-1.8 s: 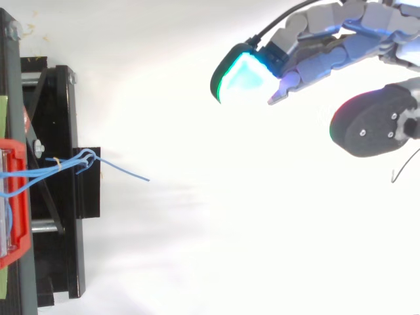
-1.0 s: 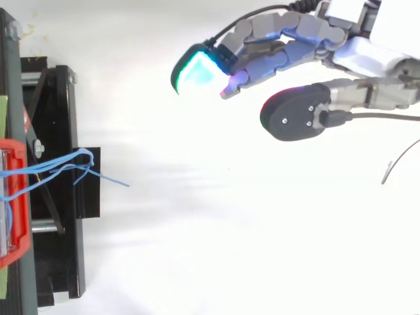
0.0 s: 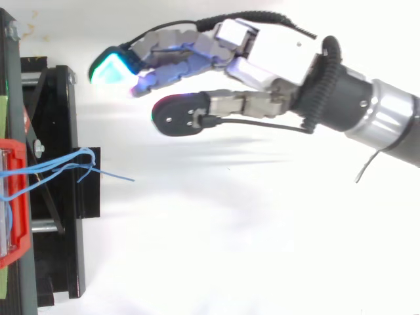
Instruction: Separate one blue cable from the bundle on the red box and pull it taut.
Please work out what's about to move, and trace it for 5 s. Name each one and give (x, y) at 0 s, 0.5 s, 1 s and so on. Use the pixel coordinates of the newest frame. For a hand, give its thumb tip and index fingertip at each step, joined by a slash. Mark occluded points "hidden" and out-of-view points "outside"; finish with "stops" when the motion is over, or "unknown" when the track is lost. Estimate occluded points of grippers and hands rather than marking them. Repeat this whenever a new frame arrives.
blue cable: (58, 161) (58, 161) (57, 163) (57, 165) (58, 164) (60, 164) (64, 159) (68, 156) (83, 157) (89, 162) (89, 154)
bundle of blue cables: (56, 173) (56, 173) (58, 179) (59, 184) (62, 184) (64, 184) (62, 175) (63, 182) (67, 177) (68, 182) (49, 194)
gray robot hand with glowing fingertip sensors: (149, 113)/(106, 92) (107, 138)/(63, 110) (91, 171)/(57, 153) (79, 196)/(53, 187) (78, 193)/(58, 188) (78, 190)/(63, 189) (85, 172)/(72, 174) (87, 160)/(79, 166) (108, 177)/(96, 171) (125, 190)/(110, 177) (133, 195)/(122, 179)

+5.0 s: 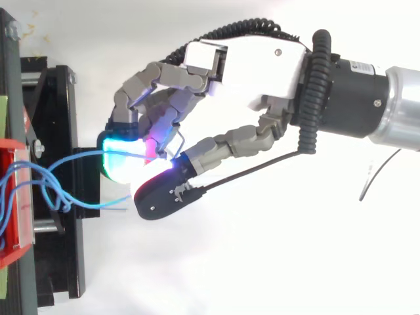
blue cable: (89, 154) (86, 155) (83, 155) (87, 155) (93, 155) (112, 150) (125, 142) (119, 143) (113, 145) stops
bundle of blue cables: (49, 194) (52, 189) (55, 183) (57, 181) (60, 179) (67, 172) (96, 155) (110, 144) (108, 143) stops
gray robot hand with glowing fingertip sensors: (133, 195)/(122, 179) (130, 180)/(127, 177) (128, 166)/(132, 175) (137, 165)/(144, 172) (148, 168)/(157, 169) (182, 150)/(193, 149) (231, 112)/(240, 119) (243, 103)/(249, 112) (236, 107)/(240, 116) (232, 107)/(236, 116) (231, 107)/(234, 116)

